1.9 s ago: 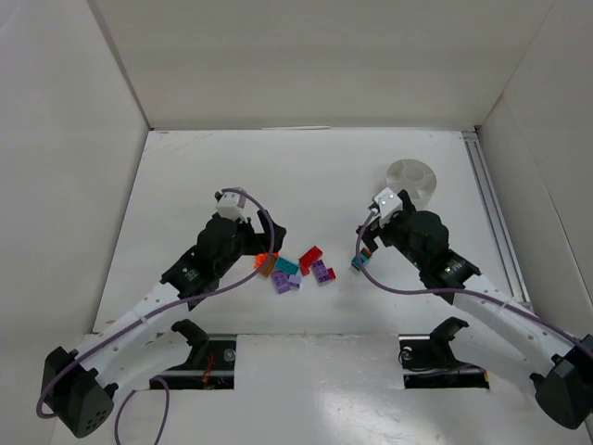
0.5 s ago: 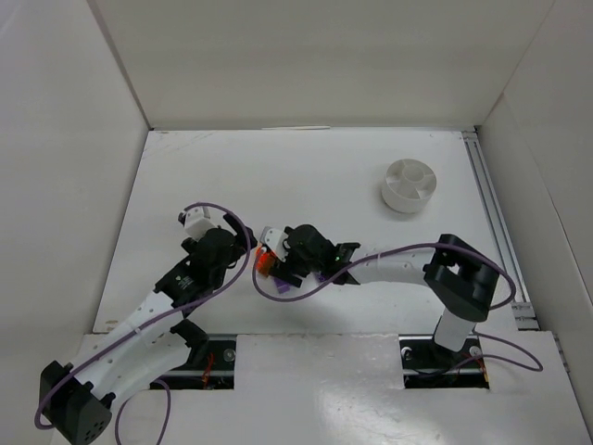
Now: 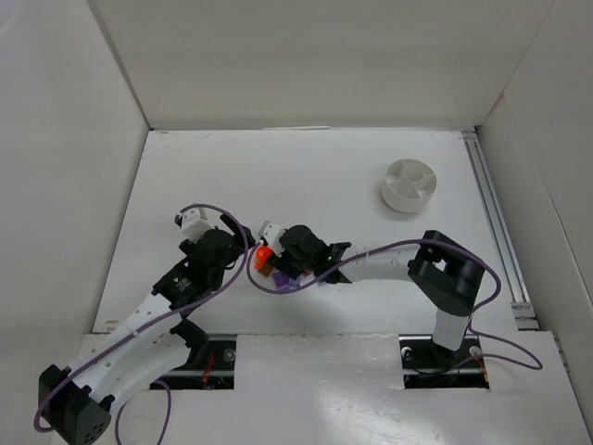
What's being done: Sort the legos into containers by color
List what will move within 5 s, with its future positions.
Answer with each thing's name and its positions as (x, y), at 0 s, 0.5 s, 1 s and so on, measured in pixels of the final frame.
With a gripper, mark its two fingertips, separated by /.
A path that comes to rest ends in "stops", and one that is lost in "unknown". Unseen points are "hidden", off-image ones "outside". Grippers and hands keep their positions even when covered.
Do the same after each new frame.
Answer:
robot's left gripper: (219, 246)/(247, 229) (218, 246)/(247, 229) (223, 242)/(252, 227) (230, 241)/(260, 230) (232, 240)/(263, 230) (232, 239)/(263, 230) (234, 238)/(265, 228) (243, 242)/(274, 234) (250, 239)/(281, 231) stops
robot's right gripper: (282, 264)/(290, 250) (283, 258)/(288, 250) (323, 212)/(324, 211) (296, 249)/(298, 233) (299, 274)/(297, 253) (292, 265)/(291, 257) (315, 221)/(318, 210) (391, 172)/(401, 164) (396, 176)/(404, 168) (392, 183)/(404, 172) (387, 185)/(409, 164)

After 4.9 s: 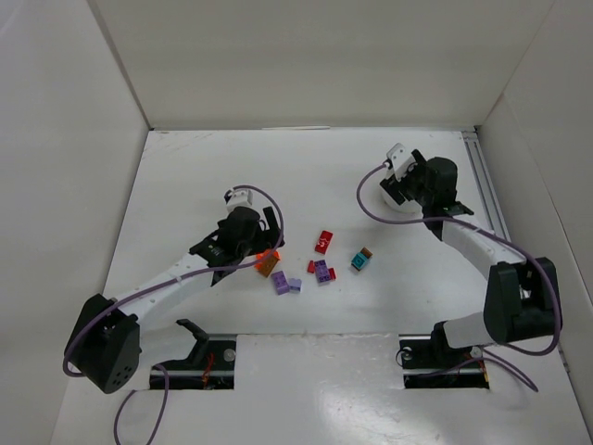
small teal brick: (358, 263) (358, 263) (358, 263) hidden hidden hidden hidden (346, 257) (343, 256) (337, 253) (331, 250)
small brown plate: (366, 252) (366, 252) (366, 252) hidden hidden hidden hidden (353, 254) (353, 254) (353, 250) (353, 247)
robot's left gripper: (251, 241)/(282, 234) (250, 247)/(281, 239) (293, 238)/(323, 246) (310, 236)/(337, 246) (348, 251)/(369, 273) (349, 254)/(364, 269) (358, 258)/(365, 265) (344, 244)/(347, 253) (347, 254)/(347, 265) (346, 253)/(346, 264) (335, 251)/(336, 262)
robot's right gripper: (389, 183)/(408, 165) (380, 201)/(403, 178) (394, 220)/(422, 202) (399, 238)/(425, 219) (400, 248)/(426, 232) (402, 249)/(429, 233) (403, 249)/(430, 234) (375, 258)/(389, 229) (357, 273)/(360, 242) (351, 264)/(352, 249) (354, 255)/(356, 243)

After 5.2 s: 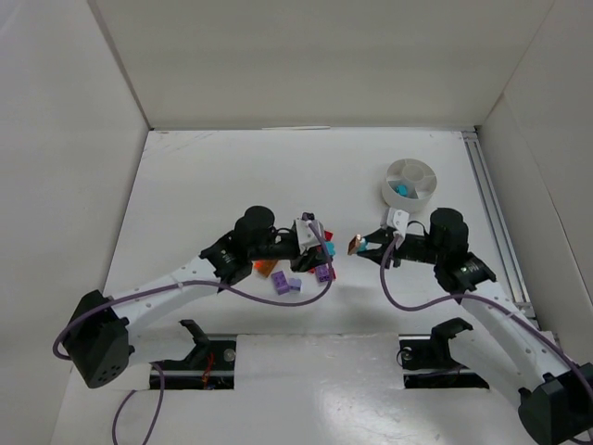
small teal brick: (329, 248) (332, 222) (393, 170) hidden hidden hidden (409, 188) stops
small teal brick: (362, 245) (414, 206) hidden hidden hidden hidden hidden (385, 223) (352, 250) (348, 247) (346, 241)
small brown plate: (354, 245) (408, 207) hidden hidden hidden hidden hidden (378, 222) (345, 250) (341, 247) (338, 241)
robot's left gripper: (330, 246)/(333, 257) (331, 221)/(337, 229) (390, 171)/(396, 176) (410, 178)/(417, 183) (404, 175)/(411, 180) (394, 178)/(412, 190) (387, 170)/(410, 187) (351, 204)/(360, 237) (342, 215)/(346, 253) (340, 215)/(344, 249) (338, 236)/(337, 265)
robot's right gripper: (357, 251)/(360, 239) (405, 217)/(415, 209) (458, 221)/(473, 218) (464, 221)/(479, 219) (462, 221)/(476, 219) (459, 221)/(474, 218) (455, 221)/(469, 218) (384, 225)/(391, 214) (345, 257)/(345, 243) (341, 254)/(341, 240) (340, 245)/(340, 231)

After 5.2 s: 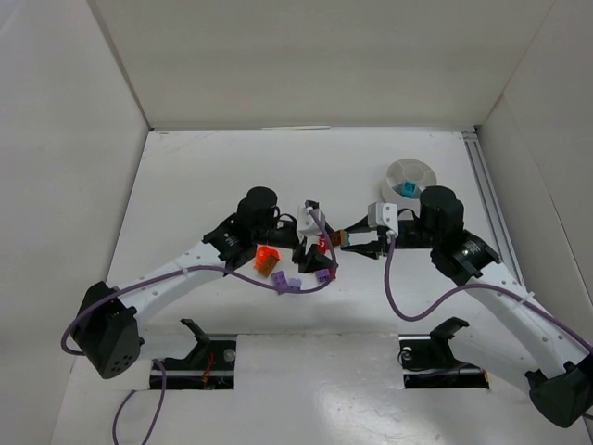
small teal brick: (345, 238) (346, 238) (360, 232) (371, 229) hidden hidden hidden hidden hidden hidden hidden
small brown plate: (337, 238) (340, 238) (335, 229) (325, 220) (312, 215) (306, 213) (306, 212) (306, 214) (311, 218) (318, 221) (321, 217)
robot's left gripper: (339, 238)/(339, 264) (340, 231)/(342, 249) (336, 230)/(339, 242) (324, 218)/(330, 227) (309, 220)/(316, 227) (303, 220)/(311, 226) (302, 221)/(310, 226) (302, 221)/(310, 227) (308, 226)/(315, 233) (315, 221)/(321, 230) (316, 218)/(323, 227)
robot's right gripper: (340, 246)/(340, 232) (340, 247)/(341, 233) (354, 238)/(356, 225) (391, 216)/(399, 206) (424, 199)/(434, 193) (417, 191)/(426, 185) (416, 191)/(425, 185) (412, 193)/(428, 183) (412, 177)/(434, 163) (349, 225)/(357, 201) (329, 221)/(340, 205)

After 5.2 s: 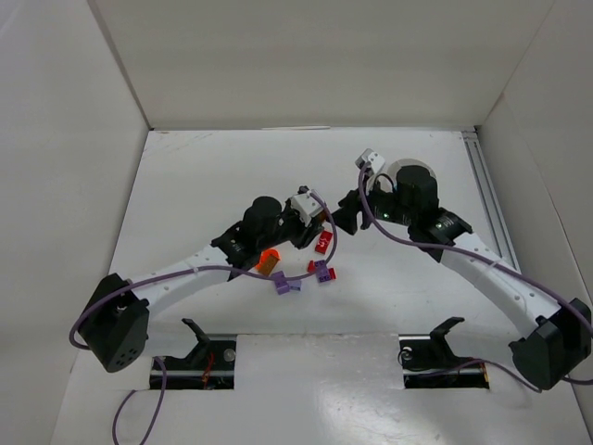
small brown plate: (322, 215) (324, 207) (325, 198) (385, 170) hidden hidden hidden hidden hidden hidden hidden
robot's left gripper: (317, 218)/(323, 226) (317, 213)/(324, 221) (312, 205)/(328, 224) (272, 211)/(301, 218) (250, 237)/(279, 230) (248, 246)/(276, 236) (244, 264)/(271, 252) (243, 265)/(270, 252) (243, 266)/(269, 254) (245, 271)/(266, 262) (255, 270)/(268, 266)
robot's right gripper: (326, 217)/(337, 204) (318, 212)/(325, 205) (320, 204)/(322, 202) (392, 165)/(395, 163) (416, 162)/(419, 160) (417, 158)/(420, 156) (416, 158)/(419, 156) (419, 162)/(423, 160) (407, 172)/(417, 166) (408, 164)/(427, 154) (408, 171)/(427, 160)

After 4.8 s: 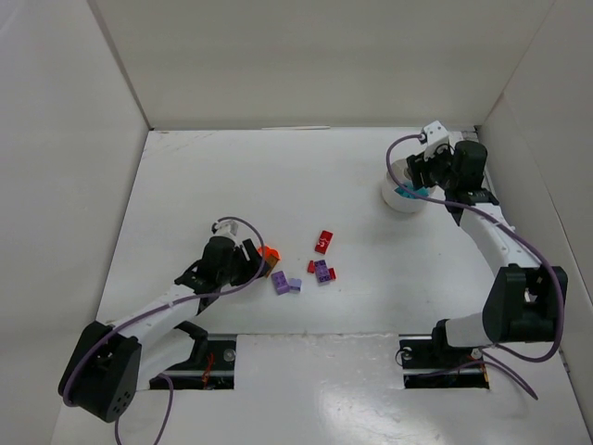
long brown plate: (268, 265) (269, 265) (278, 257) (288, 248) (302, 242) (307, 241) (338, 215) (407, 171) (417, 172) hidden hidden
robot's left gripper: (253, 271)/(268, 266) (258, 270)/(268, 268) (264, 269)/(267, 268) (273, 255)/(276, 256) (294, 245)/(296, 247) (294, 244)/(296, 246) (279, 232)/(305, 245) (270, 245)/(298, 247) (268, 249)/(296, 250) (269, 252)/(298, 252) (272, 247)/(300, 250)
robot's right gripper: (408, 169)/(427, 158) (411, 171)/(430, 161) (413, 175)/(432, 165) (373, 199)/(384, 180) (313, 249)/(311, 227) (306, 242)/(306, 240) (333, 214)/(334, 211) (414, 164)/(417, 162) (421, 173)/(424, 171) (411, 177)/(424, 168) (411, 178)/(432, 164)

